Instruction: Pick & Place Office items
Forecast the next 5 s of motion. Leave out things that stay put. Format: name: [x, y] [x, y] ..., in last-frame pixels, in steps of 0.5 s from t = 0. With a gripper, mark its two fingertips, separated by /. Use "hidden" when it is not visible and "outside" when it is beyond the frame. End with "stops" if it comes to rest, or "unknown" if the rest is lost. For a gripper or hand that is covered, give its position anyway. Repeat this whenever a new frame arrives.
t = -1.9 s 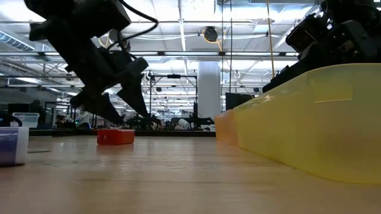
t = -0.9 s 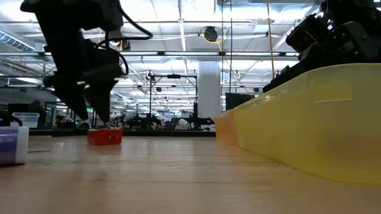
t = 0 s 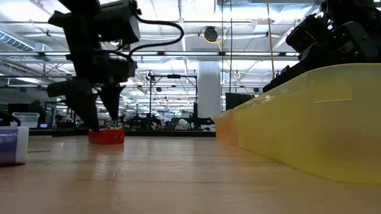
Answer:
red pencil sharpener: [106, 137] [108, 137] [107, 137] [111, 137] [135, 114] [187, 41] [200, 15] [203, 12] [207, 17] [208, 18] [212, 16]
robot's left gripper: [115, 120]/[98, 130] [109, 143]/[89, 148] [108, 147]/[89, 151] [107, 147]/[100, 149] [124, 132]/[122, 130] [195, 45]/[193, 35] [204, 30]/[206, 20] [208, 19]/[209, 6] [214, 29]/[217, 17] [215, 23]/[217, 11] [214, 30]/[217, 13]
robot's right gripper: [268, 95]/[261, 100] [268, 95]/[261, 100] [269, 96]/[261, 101] [269, 96]/[261, 101] [264, 90]/[257, 95] [244, 48]/[241, 58] [211, 8]/[211, 23] [200, 1]/[199, 15] [200, 8]/[199, 16] [198, 18]/[198, 25] [199, 17]/[199, 24]

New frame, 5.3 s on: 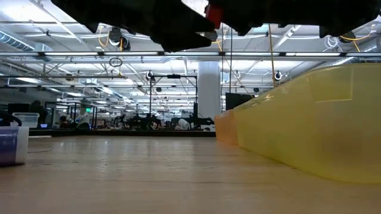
red pencil sharpener: [217, 13] [251, 20] [311, 24] hidden hidden hidden hidden hidden hidden hidden hidden
robot's left gripper: [211, 40]/[214, 25] [176, 30]/[171, 12] [151, 53]/[153, 41] [151, 56]/[154, 44] [151, 57]/[153, 45] [151, 57]/[154, 44] [150, 57]/[154, 41] [150, 58]/[154, 41] [150, 58]/[154, 42] [150, 59]/[154, 42] [148, 67]/[153, 48]
robot's right gripper: [204, 10]/[203, 19] [239, 13]/[233, 25] [298, 21]/[277, 44] outside/[347, 99] outside/[379, 121] outside/[356, 118] [299, 73]/[273, 91] [244, 70]/[235, 79] [265, 47]/[256, 55] [284, 34]/[276, 42] [293, 34]/[285, 42]

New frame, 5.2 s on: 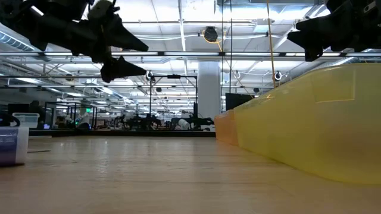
purple sharpener with white cap: [10, 146] [10, 146] [10, 146] [17, 145] [37, 141] [57, 137] [181, 46] [226, 14] [239, 10] stops
robot's left gripper: [147, 70]/[149, 49] [129, 37]/outside [24, 112]/[4, 105] [13, 153]/outside [5, 157]/outside [61, 149]/[55, 151] [183, 60]/[185, 55] [230, 18]/[235, 12] [245, 12]/[249, 4] [244, 18]/[248, 10] [244, 16]/[248, 9]
robot's right gripper: [294, 36]/[287, 43] [294, 36]/[287, 43] [294, 30]/[287, 38] [294, 30]/[287, 37] [294, 30]/[287, 38] [293, 33]/[286, 40] [286, 33]/[279, 41] [276, 40]/[270, 47] [272, 36]/[265, 44] outside/[236, 21] [235, 9]/[227, 23]

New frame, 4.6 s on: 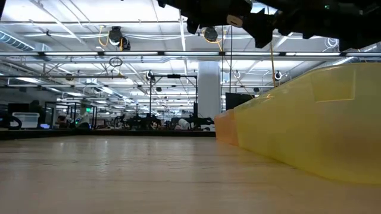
purple sharpener with white cap: [238, 13] [238, 11] [238, 7] [240, 1] [240, 5] [241, 5] [249, 13] [256, 20] [261, 25] hidden hidden
robot's left gripper: [244, 17]/[248, 9] [244, 16]/[248, 9] [244, 11]/[249, 4] [245, 3]/outside [245, 8]/[250, 1] [245, 7]/outside [244, 10]/[250, 2] [229, 5]/outside [216, 7]/outside [200, 16]/[205, 1] [167, 24]/[173, 10]
robot's right gripper: [242, 4]/[229, 24] [235, 9]/[227, 23] [235, 2]/[228, 16] outside outside outside/[233, 4] [234, 7]/[234, 7] [239, 11]/[239, 11] [260, 34]/[260, 34] [292, 96]/[292, 96] [290, 103]/[290, 103]

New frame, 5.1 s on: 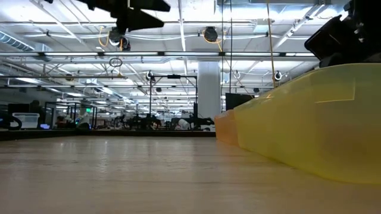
robot's left gripper: [164, 24]/[170, 10] [154, 20]/[157, 7] [138, 24]/[138, 11] [113, 44]/[113, 32] [103, 54]/[101, 43] [97, 66]/[95, 57] [95, 71]/[98, 64] [101, 71]/[97, 62] stops
robot's right gripper: [287, 107]/[286, 107] [285, 92]/[277, 98] [306, 44]/[295, 53] [320, 25]/[307, 36] [305, 52]/[298, 59] [296, 63]/[293, 67] [291, 73]/[289, 77] [291, 74]/[288, 78] [293, 75]/[290, 80] [293, 70]/[289, 74] [292, 65]/[288, 70]

